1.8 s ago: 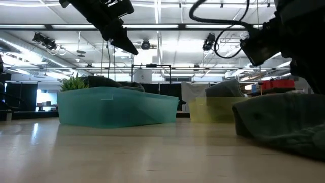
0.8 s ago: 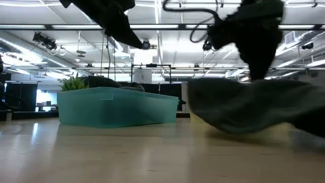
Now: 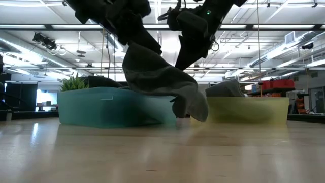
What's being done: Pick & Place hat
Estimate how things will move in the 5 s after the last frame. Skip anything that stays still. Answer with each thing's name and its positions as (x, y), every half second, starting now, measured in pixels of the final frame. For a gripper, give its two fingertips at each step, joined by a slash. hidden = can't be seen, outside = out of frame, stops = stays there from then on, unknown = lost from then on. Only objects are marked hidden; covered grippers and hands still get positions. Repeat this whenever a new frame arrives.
dark green cap: (164, 82) (158, 82) (157, 82) (126, 75) (124, 78) (132, 83) (138, 88) (140, 91) (139, 95) (133, 94) (133, 91)
teal plastic bin: (118, 107) (118, 107) (118, 107) (118, 107) (124, 107) (131, 108) (138, 108) (140, 108) (140, 108) (136, 108) (136, 108)
robot's left gripper: (160, 52)/(159, 47) (160, 66)/(159, 63) (153, 71)/(153, 71) (129, 52)/(129, 52) (122, 64)/(122, 64) (130, 83)/(130, 83) (140, 85)/(141, 85) (137, 94)/(138, 94) (133, 104)/(133, 104) (128, 85)/(128, 83) (106, 36)/(108, 34)
robot's right gripper: (176, 72)/(176, 72) (167, 66)/(167, 66) (170, 67)/(171, 67) (198, 55)/(199, 53) (172, 58)/(172, 59) (148, 77)/(148, 77) (155, 94)/(155, 94) (160, 94)/(160, 94) (169, 91)/(169, 91) (187, 42)/(187, 42) (211, 30)/(211, 30)

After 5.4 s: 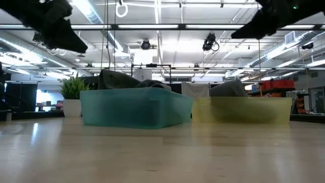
robot's right gripper: (229, 37)/(229, 37) (247, 40)/(247, 41) (251, 42)/(251, 43) (251, 47)/(251, 47) stops

